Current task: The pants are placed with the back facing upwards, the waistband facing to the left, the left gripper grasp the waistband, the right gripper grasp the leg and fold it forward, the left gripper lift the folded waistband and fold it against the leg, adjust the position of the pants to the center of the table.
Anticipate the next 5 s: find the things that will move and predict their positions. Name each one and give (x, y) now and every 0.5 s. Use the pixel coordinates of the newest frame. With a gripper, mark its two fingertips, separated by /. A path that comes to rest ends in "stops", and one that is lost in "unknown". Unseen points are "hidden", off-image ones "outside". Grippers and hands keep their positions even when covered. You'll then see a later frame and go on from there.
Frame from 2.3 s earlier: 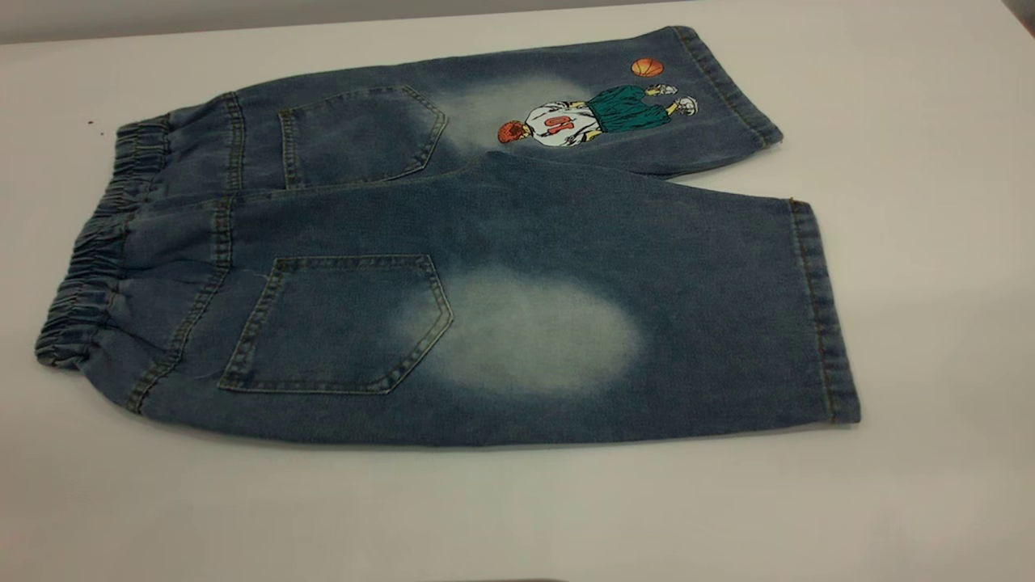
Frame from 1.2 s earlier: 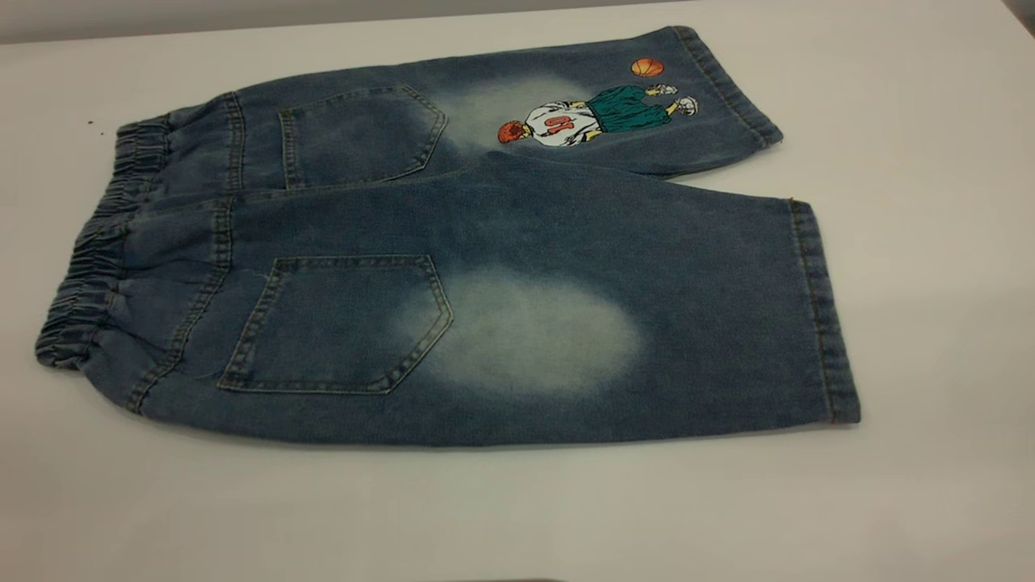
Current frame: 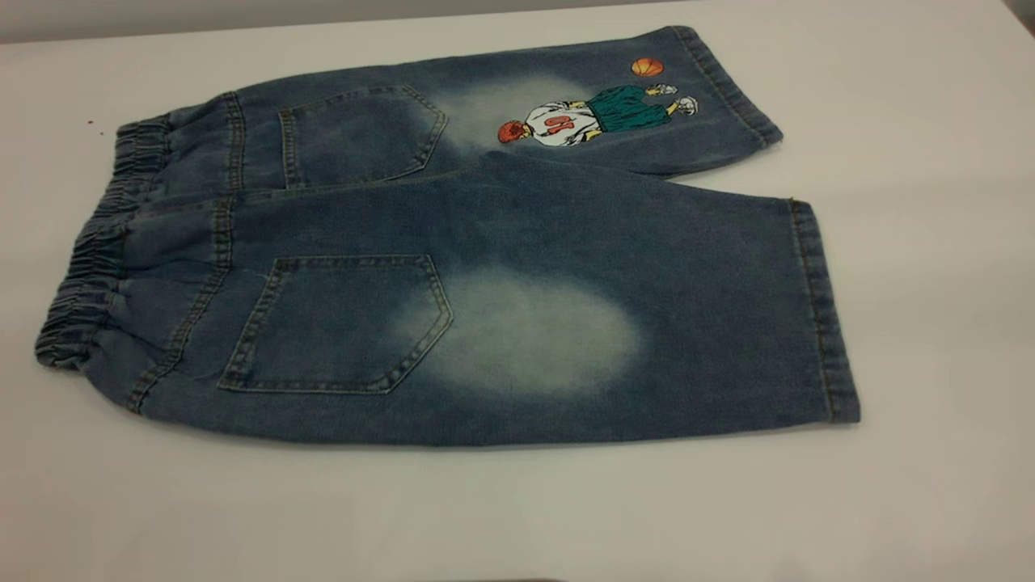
blue denim pants: (443, 252) (443, 252) (443, 252) (443, 252) (444, 252) (446, 249) (445, 250) (444, 251) (435, 251) (385, 245) (335, 238)
left gripper: outside outside outside outside (116, 335)/(82, 300) (133, 327)/(105, 308) (117, 311)/(96, 298) (101, 295)/(88, 287) (87, 281)/(81, 278) outside outside
right gripper: outside outside (838, 207)/(949, 228) (836, 205)/(948, 226) (835, 204)/(946, 223) (827, 216)/(937, 238) (792, 280)/(894, 305) (756, 343)/(850, 372) (720, 377)/(802, 408) (684, 257)/(734, 280) (648, 137)/(665, 152)

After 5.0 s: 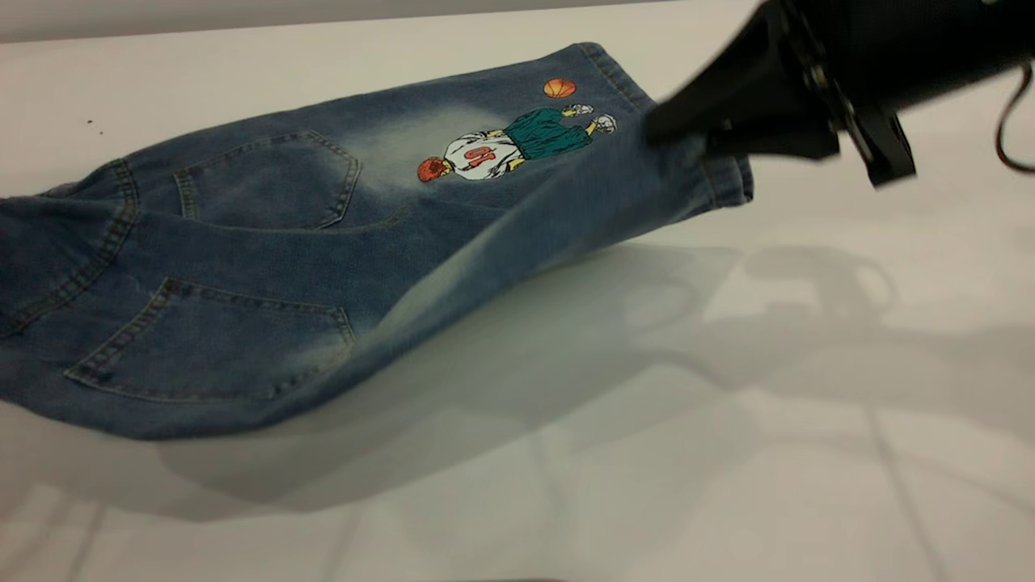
blue denim pants: (332, 238) (350, 214) (368, 190) (369, 172) (357, 167) stops
left gripper: outside outside (52, 158)/(45, 168) (49, 168)/(41, 180) (72, 129)/(57, 154) (105, 125)/(35, 194) (24, 170)/(18, 236) (13, 167)/(28, 253) (31, 176)/(47, 258) (42, 196)/(55, 244) (51, 210)/(59, 230)
right gripper: (645, 128)/(660, 142) (623, 81)/(635, 95) (600, 34)/(611, 47) (594, 41)/(606, 60) (592, 12)/(614, 54) (580, 0)/(607, 49) (550, 3)/(596, 73) (542, 7)/(595, 82) stops

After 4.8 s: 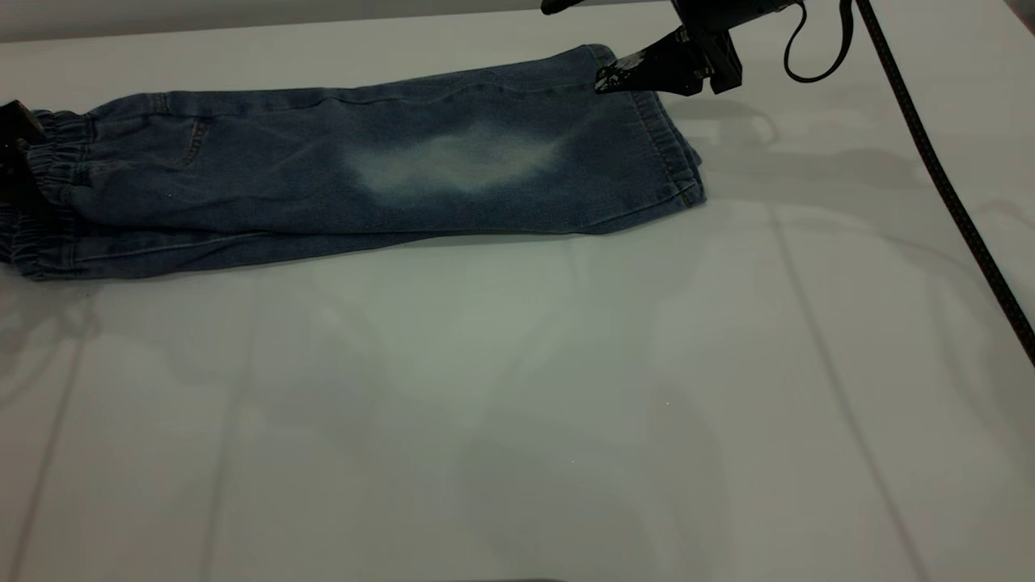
blue denim pants: (353, 168) (351, 167) (349, 166) (360, 160) (388, 149) (395, 154) (421, 159) (465, 163) (482, 171) stops
left gripper: (49, 210)/(58, 231) (56, 209)/(62, 227) (64, 208)/(66, 222) (89, 154)/(89, 166) (137, 32)/(137, 44) outside outside outside (518, 113)/(505, 129) (553, 100)/(530, 142) outside
right gripper: (542, 8)/(595, 84) (536, 7)/(588, 83) (530, 7)/(581, 82) (475, 37)/(532, 101) (357, 107)/(430, 147) (344, 130)/(416, 163) (336, 142)/(409, 171) outside outside outside outside

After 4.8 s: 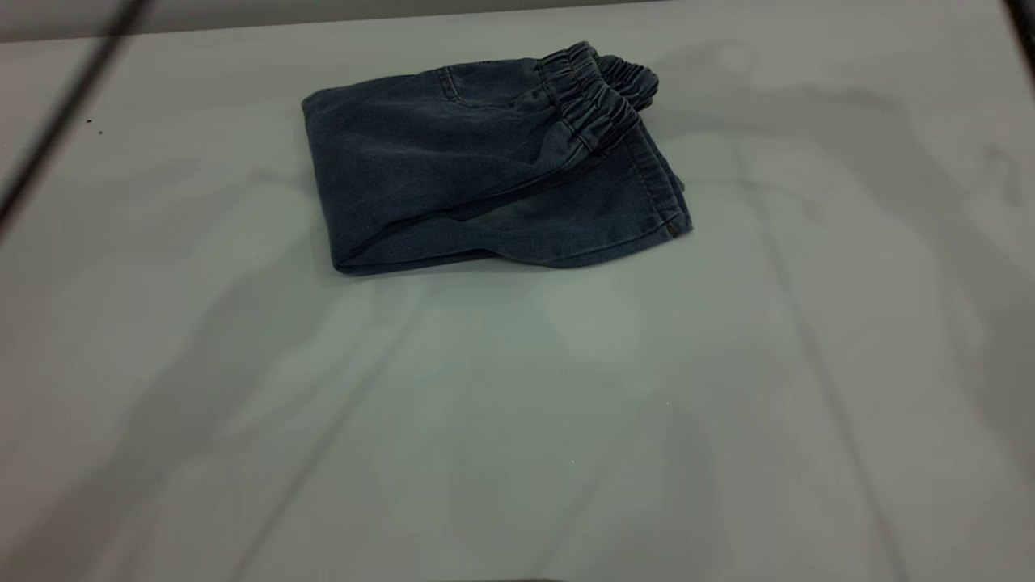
blue denim pants: (487, 165) (487, 165) (496, 168) (508, 172) stops
right gripper: outside (483, 83)/(559, 42) (510, 166)/(579, 137) (522, 177)/(587, 163) (526, 141)/(596, 137) (516, 44)/(598, 37) outside outside outside outside outside

